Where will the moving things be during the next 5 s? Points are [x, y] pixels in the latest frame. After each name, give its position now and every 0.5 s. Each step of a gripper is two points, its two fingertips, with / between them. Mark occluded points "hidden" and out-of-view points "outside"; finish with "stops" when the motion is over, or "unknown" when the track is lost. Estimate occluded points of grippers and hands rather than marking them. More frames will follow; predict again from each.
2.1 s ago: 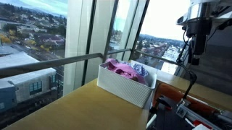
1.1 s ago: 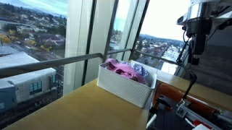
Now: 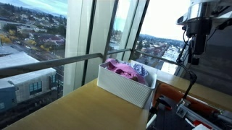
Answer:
pink shirt: [125, 72] [125, 72] [125, 72] [125, 72] [125, 73] [124, 75] [126, 74] [135, 65] [140, 40] [140, 5] hidden
purple checkered garment: [133, 73] [133, 73] [133, 73] [133, 73] [133, 74] [133, 78] [134, 77] [133, 74] [133, 62] [127, 41] [117, 38]
gripper: [190, 63]/[194, 65] [190, 63]/[194, 65] [168, 59]/[168, 60] [140, 58]/[134, 61] [132, 73]/[126, 77] [131, 87]/[127, 90] [132, 83]/[131, 84] [139, 64]/[139, 64] [143, 40]/[143, 40] outside outside

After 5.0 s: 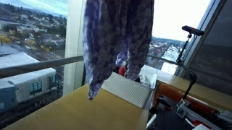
pink shirt: hidden hidden hidden [88, 6] [108, 10] [130, 22] [128, 41] [117, 75] [106, 106] [99, 111] [93, 107]
purple checkered garment: [117, 38] [75, 37] [64, 64] [67, 58] [92, 58] [115, 59] [116, 80] [112, 105] [104, 125] [102, 128] [101, 126]
red plush radish with green leaves: [124, 71] [116, 74] hidden hidden [58, 129] [81, 116] [85, 117] [86, 121] hidden hidden hidden
gripper: outside outside outside outside [109, 13]/[109, 13] [132, 22]/[132, 22] [134, 37]/[134, 37] [124, 68]/[124, 68] [110, 98]/[110, 98] [105, 113]/[100, 117] [118, 73]/[107, 75]

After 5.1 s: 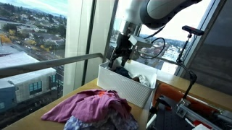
gripper: [122, 66]/[110, 68] [131, 68]/[121, 69] [138, 75]/[129, 77] [144, 76]/[135, 78] [143, 78]/[134, 81] [142, 79]/[132, 82] [143, 81]/[133, 84] [139, 84]/[135, 85] [137, 83]/[137, 83] [138, 70]/[137, 70] [141, 84]/[134, 85]

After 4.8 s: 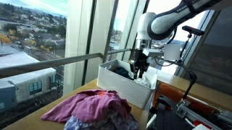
dark teal garment: [122, 74] [122, 74] [122, 75] [122, 75] [122, 75] [121, 73] [122, 64] [117, 39] [102, 15] [85, 39] [78, 79]
white towel: [141, 82] [141, 85] [140, 88] [140, 88] [140, 86] [139, 83] [136, 75] [131, 62] [125, 47] [112, 68] [105, 100]
gripper: [140, 78]/[135, 79] [144, 87]/[134, 90] [142, 91]/[133, 95] [139, 94]/[134, 95] [135, 92]/[133, 92] [134, 81]/[134, 81] [135, 62]/[135, 62] [136, 30]/[136, 30] outside outside [104, 68]/[104, 68]

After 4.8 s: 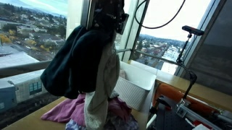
dark teal garment: [75, 63] [82, 104] [84, 112] [88, 112] [85, 114] [74, 121] hidden hidden hidden hidden hidden
white towel: [102, 88] [110, 117] hidden hidden [112, 119] [108, 117] [107, 119] stops
gripper: [104, 43]/[104, 43] [110, 103]/[110, 103] outside outside [131, 93]/[119, 96] [134, 74]/[124, 73] [127, 69]/[117, 69] [122, 72]/[113, 73] [119, 68]/[111, 70] [118, 76]/[111, 79] [117, 77]/[114, 78]

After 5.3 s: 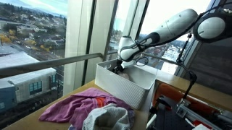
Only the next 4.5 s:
pale peach cloth: [120, 78] [124, 71] [127, 63] [124, 54] [113, 98] [110, 127] [109, 127] [107, 126] [105, 125] [105, 125]
gripper: [119, 76]/[118, 76] [126, 68]/[126, 68] [129, 56]/[129, 56] [125, 42]/[125, 42] [115, 74]/[115, 74] [112, 128]/[110, 129] [116, 112]/[105, 118] [127, 76]/[115, 78] [131, 67]/[123, 70] [133, 59]/[126, 62]

